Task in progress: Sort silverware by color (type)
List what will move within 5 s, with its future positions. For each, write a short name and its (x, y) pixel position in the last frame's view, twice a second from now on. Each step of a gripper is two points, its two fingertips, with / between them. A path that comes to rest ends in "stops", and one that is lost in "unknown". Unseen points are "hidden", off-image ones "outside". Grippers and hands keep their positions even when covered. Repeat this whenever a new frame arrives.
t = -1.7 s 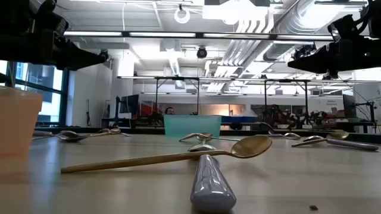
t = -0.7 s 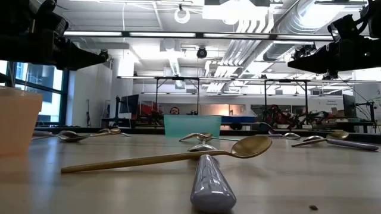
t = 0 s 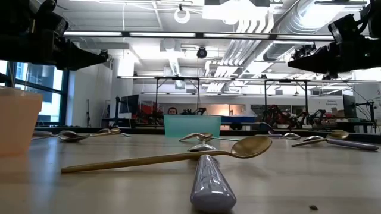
gold spoon: (323, 139) (323, 139) (323, 139) (323, 139) (323, 139) (323, 139) (324, 140) (324, 141) (302, 128) (316, 64) hidden
silver spoon with lavender handle: (341, 143) (341, 143) (341, 143) (341, 143) (341, 143) (341, 143) (345, 144) (349, 144) stops
robot's right gripper: (289, 65)/(289, 65) (291, 36)/(291, 36) (282, 78)/(282, 78) (266, 98)/(268, 101) (267, 115)/(268, 116) (320, 126)/(316, 124) (320, 147)/(315, 143) (319, 150)/(319, 150) (295, 129)/(295, 129) (297, 69)/(297, 69) outside

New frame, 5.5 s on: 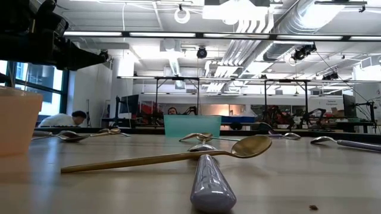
robot's left gripper: (105, 61)/(105, 61) (105, 60)/(105, 60) (105, 61)/(105, 61) (105, 61)/(105, 61) (105, 61)/(105, 61) (105, 61)/(105, 61) (105, 61)/(105, 61) (104, 55)/(104, 55) (102, 74)/(102, 74) (115, 83)/(115, 83) (125, 71)/(125, 71)
robot's right gripper: outside outside outside outside outside (305, 63)/(305, 63) (216, 77)/(216, 77) (206, 84)/(206, 84) (205, 85)/(205, 85) (208, 94)/(208, 94) (219, 110)/(221, 111)

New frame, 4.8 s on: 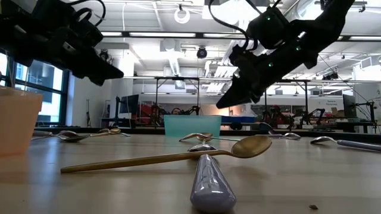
thin iridescent spoon: (208, 137) (208, 137) (208, 137) (209, 135) (211, 121) (202, 92) (194, 104) (194, 123) (194, 131) stops
robot's right gripper: (217, 107)/(217, 107) (214, 102)/(218, 104) (211, 127)/(217, 127) (207, 145)/(210, 144) (204, 119)/(204, 119) (195, 87)/(195, 87) (191, 105)/(191, 105) (190, 116)/(190, 116) (187, 108)/(188, 108) (180, 96)/(180, 96) (198, 71)/(198, 71)

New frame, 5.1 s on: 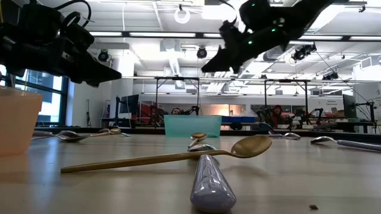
robot's left gripper: (121, 76)/(121, 76) (122, 74)/(122, 74) (125, 69)/(125, 69) (131, 48)/(131, 48) (156, 53)/(156, 53) (175, 70)/(175, 70) (169, 80)/(169, 80) (171, 77)/(171, 77) (140, 86)/(140, 86) (120, 97)/(119, 95) (101, 96)/(99, 94)
robot's right gripper: (202, 70)/(202, 70) (229, 48)/(229, 48) (234, 50)/(234, 50) (237, 56)/(237, 56) (227, 71)/(227, 71) (219, 78)/(219, 78) (248, 67)/(248, 67) (249, 60)/(249, 60) (249, 62)/(249, 62) (243, 55)/(243, 55) (238, 72)/(238, 72)

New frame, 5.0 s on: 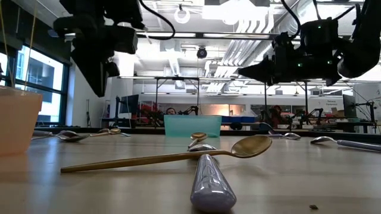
silver spoon with lavender handle: (55, 136) (55, 136) (55, 136) (57, 136) (60, 136) (65, 125) (71, 112) (37, 86) (4, 67) (2, 62) (1, 90)
robot's left gripper: (101, 96)/(99, 94) (82, 102)/(78, 99) (69, 132)/(62, 132) (62, 134)/(55, 136) (66, 136)/(63, 137) (65, 136)/(65, 136) (76, 113)/(76, 113) (35, 49)/(35, 49) outside outside outside
robot's right gripper: (238, 72)/(238, 72) (238, 69)/(238, 69) (238, 69)/(238, 69) (238, 69)/(238, 69) (238, 69)/(238, 69) (238, 69)/(238, 69) (238, 69)/(238, 69) (238, 71)/(238, 71) (238, 71)/(238, 71) (238, 69)/(238, 69) (238, 64)/(238, 64)

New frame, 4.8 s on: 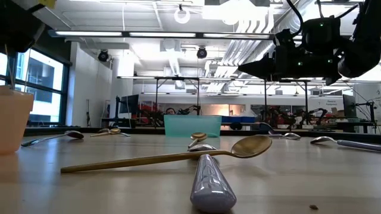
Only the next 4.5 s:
silver spoon with lavender handle: (279, 136) (279, 136) (279, 136) (279, 136) (279, 136) (280, 136) (280, 133) (262, 111) (223, 69) (183, 26)
robot's left gripper: outside (7, 57)/(6, 53) (125, 56)/(125, 56) (142, 75)/(142, 75) (142, 87)/(142, 87) (141, 98)/(141, 98) (140, 98)/(140, 98) (141, 97)/(141, 96) (152, 68)/(151, 63) (171, 29)/(168, 20)
robot's right gripper: (238, 68)/(238, 68) (239, 63)/(239, 63) (228, 93)/(228, 93) (255, 103)/(256, 103) (269, 125)/(270, 124) (275, 139)/(275, 138) (275, 137)/(275, 137) (252, 112)/(253, 113) (187, 51)/(187, 52) (173, 10)/(173, 11)

